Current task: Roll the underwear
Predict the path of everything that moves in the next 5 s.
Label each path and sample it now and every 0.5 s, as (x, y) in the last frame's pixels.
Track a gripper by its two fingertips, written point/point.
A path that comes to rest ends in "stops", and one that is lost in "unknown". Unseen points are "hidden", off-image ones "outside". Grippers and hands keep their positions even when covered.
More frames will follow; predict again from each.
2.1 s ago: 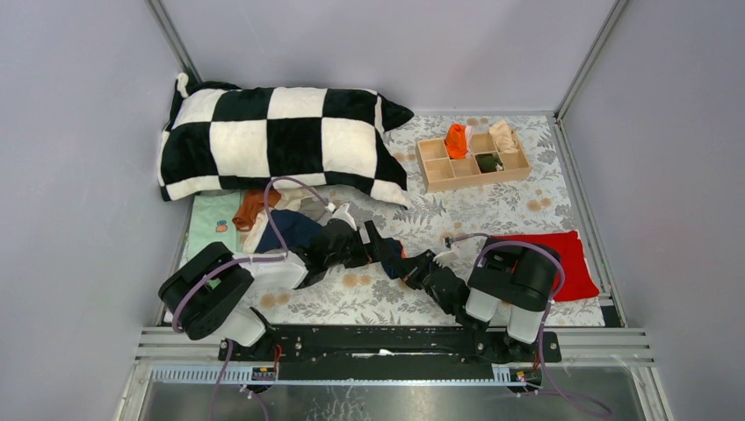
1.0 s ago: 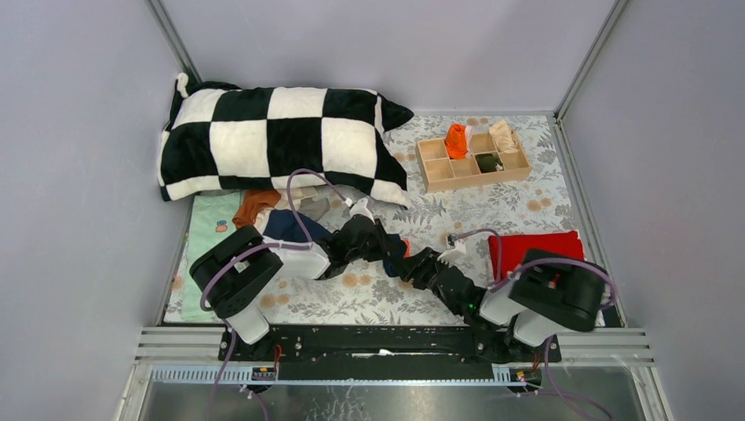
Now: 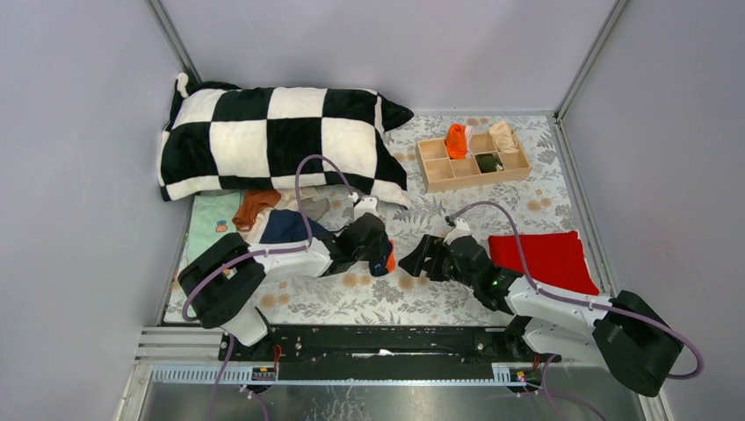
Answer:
robot's left gripper: (378, 247)/(383, 247) (377, 246)/(382, 246) (378, 246)/(383, 245) (378, 245)/(383, 245) (378, 246)/(383, 245) (373, 247)/(387, 246) (358, 235)/(384, 231) (350, 246)/(370, 243) (362, 240)/(376, 239) (375, 242)/(380, 242) (385, 238)/(387, 238)
robot's right gripper: (400, 262)/(420, 265) (389, 267)/(407, 269) (379, 262)/(396, 265) (378, 258)/(389, 262) (384, 256)/(386, 257) stops

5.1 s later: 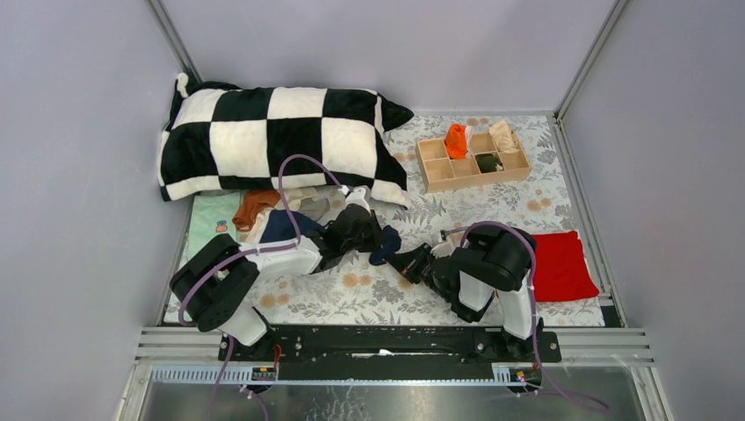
navy underwear with orange waistband: (385, 247) (384, 254) (381, 265) (383, 266) (386, 266) (390, 264) (390, 262) (389, 261) stops
robot's left gripper: (385, 238)/(387, 237) (368, 239)/(388, 238) (363, 258)/(384, 260) (366, 251)/(389, 251) (370, 251)/(396, 246) (372, 257)/(398, 249) (369, 260)/(394, 247) (374, 265)/(398, 252) (381, 262)/(398, 252) (379, 265)/(400, 252) (389, 259)/(390, 258)
robot's right gripper: (386, 257)/(386, 257) (386, 270)/(386, 270) (385, 272)/(385, 272) (389, 274)/(389, 274) (396, 271)/(396, 271) (401, 269)/(401, 269) (402, 267)/(402, 267) (399, 270)/(399, 270) stops

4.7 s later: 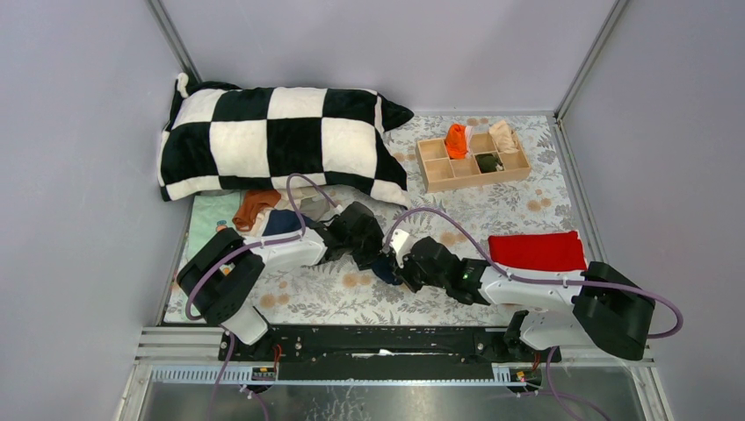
navy underwear with orange waistband: (384, 265) (385, 266) (381, 269) (382, 269) (383, 269) (383, 268) (384, 267) (394, 251) (429, 179) (444, 130) (439, 138)
robot's left gripper: (383, 263)/(396, 255) (389, 258)/(390, 258) (385, 260)/(386, 259) (384, 259)/(384, 259) (384, 259)/(385, 259) (385, 258)/(385, 257) (377, 259)/(396, 249) (360, 229)/(385, 214) (332, 236)/(361, 227) (320, 233)/(350, 226) (318, 232)/(348, 226)
robot's right gripper: (395, 274)/(395, 274) (392, 279)/(398, 269) (383, 281)/(403, 264) (376, 285)/(398, 272) (370, 276)/(391, 266) (375, 270)/(388, 265) (376, 269)/(387, 265) (388, 263)/(397, 260) (441, 166)/(451, 165) (444, 136)/(453, 134) (436, 145)/(443, 140)

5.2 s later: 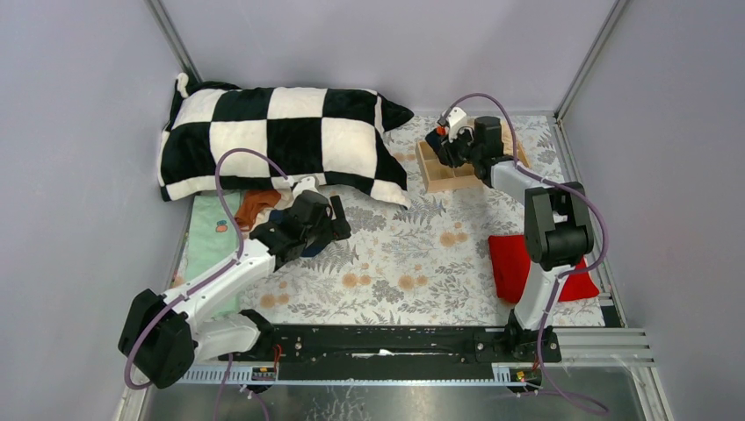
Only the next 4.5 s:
navy underwear with orange waistband: (438, 142) (433, 157) (436, 157) (441, 155) stops
robot's left gripper: (317, 233)/(348, 226) (317, 234)/(347, 227) (318, 234)/(348, 227) (318, 235)/(348, 228) (319, 236)/(349, 229) (318, 236)/(348, 229) (318, 234)/(348, 227) (306, 217)/(337, 211) (275, 208)/(309, 202) (266, 215)/(301, 209)
robot's right gripper: (439, 152)/(445, 147) (434, 165)/(439, 159) (438, 165)/(443, 159) (444, 166)/(449, 161) (444, 167)/(450, 161) (440, 168)/(456, 156) (442, 151)/(463, 136) (445, 134)/(474, 131) (471, 189)/(503, 189) (476, 225)/(507, 225)

